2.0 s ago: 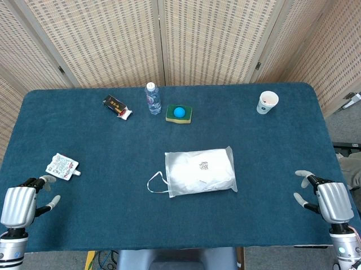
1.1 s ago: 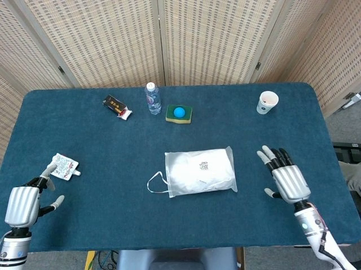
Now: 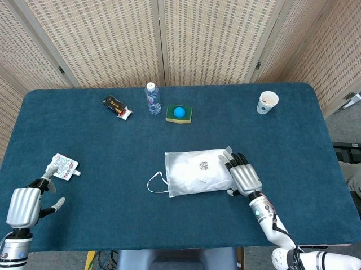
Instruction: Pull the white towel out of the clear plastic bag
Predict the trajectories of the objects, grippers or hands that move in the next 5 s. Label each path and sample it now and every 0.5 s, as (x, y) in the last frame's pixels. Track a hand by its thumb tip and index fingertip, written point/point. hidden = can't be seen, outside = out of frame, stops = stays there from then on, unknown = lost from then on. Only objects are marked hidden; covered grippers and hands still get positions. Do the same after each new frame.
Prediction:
clear plastic bag: (201, 172) (200, 172) (198, 169) (198, 167) (193, 160) (188, 160) (183, 158) (179, 156) (178, 155) (176, 156) (175, 157)
white towel: (200, 172) (199, 172) (198, 170) (197, 167) (192, 160) (187, 161) (182, 159) (178, 157) (177, 156) (175, 156) (174, 157)
left robot hand: (64, 199)/(57, 168) (65, 199)/(58, 167) (65, 199)/(59, 168) (66, 199)/(60, 170) (67, 195)/(60, 166) (79, 174)/(74, 147) (111, 173)/(109, 152) (130, 176)/(131, 149) (138, 181)/(140, 148) (141, 186)/(142, 148) (141, 185)/(141, 148)
right robot hand: (228, 191)/(219, 156) (219, 190)/(210, 155) (218, 187)/(205, 153) (214, 187)/(204, 158) (209, 181)/(201, 154) (205, 178)/(195, 154) (203, 176)/(193, 152) (200, 174)/(191, 150) (198, 172)/(189, 149) (196, 172)/(186, 149) (196, 172)/(186, 150)

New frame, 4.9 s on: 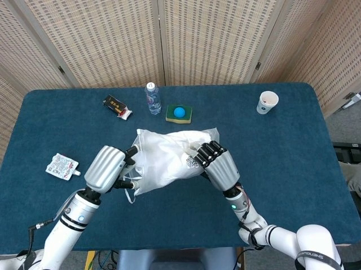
clear plastic bag: (175, 157) (175, 157) (174, 160) (174, 161) (173, 161) (173, 161) (178, 159) (182, 157) (164, 173) (148, 186) (142, 189)
white towel: (174, 157) (174, 157) (172, 160) (173, 161) (172, 161) (172, 161) (175, 159) (175, 158) (159, 174) (145, 187) (139, 190)
left robot hand: (140, 184)/(140, 147) (142, 188)/(145, 151) (144, 189)/(149, 154) (148, 190)/(153, 159) (147, 188)/(152, 160) (145, 187)/(150, 159) (141, 172)/(141, 159) (131, 168)/(130, 160) (139, 174)/(138, 166) (141, 182)/(142, 173) (129, 188)/(129, 178)
right robot hand: (196, 172)/(186, 150) (195, 173)/(184, 151) (194, 174)/(183, 153) (193, 174)/(181, 154) (193, 174)/(181, 154) (193, 174)/(181, 154) (197, 174)/(186, 152) (199, 174)/(190, 151) (203, 169)/(193, 142) (206, 167)/(194, 137) (201, 176)/(188, 150)

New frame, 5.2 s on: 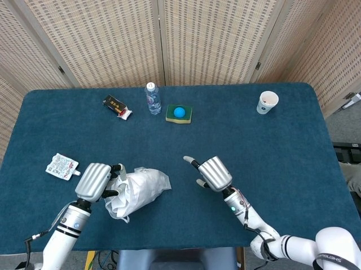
clear plastic bag: (140, 190) (140, 190) (140, 190) (140, 190) (139, 191) (138, 190) (146, 184) (164, 173) (184, 165) (205, 156) (224, 152)
white towel: (137, 191) (137, 191) (137, 191) (137, 191) (136, 191) (135, 191) (142, 185) (155, 177) (164, 174) stops
left robot hand: (124, 190)/(124, 179) (124, 190)/(124, 180) (125, 190)/(125, 180) (125, 190)/(125, 180) (125, 190)/(125, 180) (125, 191)/(125, 180) (123, 188)/(124, 179) (121, 184)/(122, 175) (121, 180)/(121, 172) stops
right robot hand: (197, 181)/(184, 158) (185, 185)/(175, 168) (175, 188)/(169, 172) (170, 187)/(166, 175) (167, 185)/(165, 177) (165, 183)/(164, 176) (175, 175)/(173, 169) (196, 164)/(195, 158) (219, 158)/(218, 152) (241, 153)/(241, 146) (260, 148)/(260, 141)

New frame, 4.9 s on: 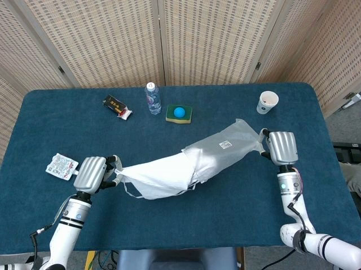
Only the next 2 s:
clear plastic bag: (222, 151) (230, 156) (228, 161) (228, 165) (228, 167)
white towel: (167, 175) (162, 178) stops
left robot hand: (120, 177)/(120, 169) (120, 177)/(120, 169) (121, 181)/(121, 146) (116, 200)/(121, 161) (106, 193)/(106, 153)
right robot hand: (259, 148)/(259, 141) (263, 148)/(263, 141) (265, 151)/(271, 113) (268, 151)/(276, 112) (270, 153)/(277, 114)

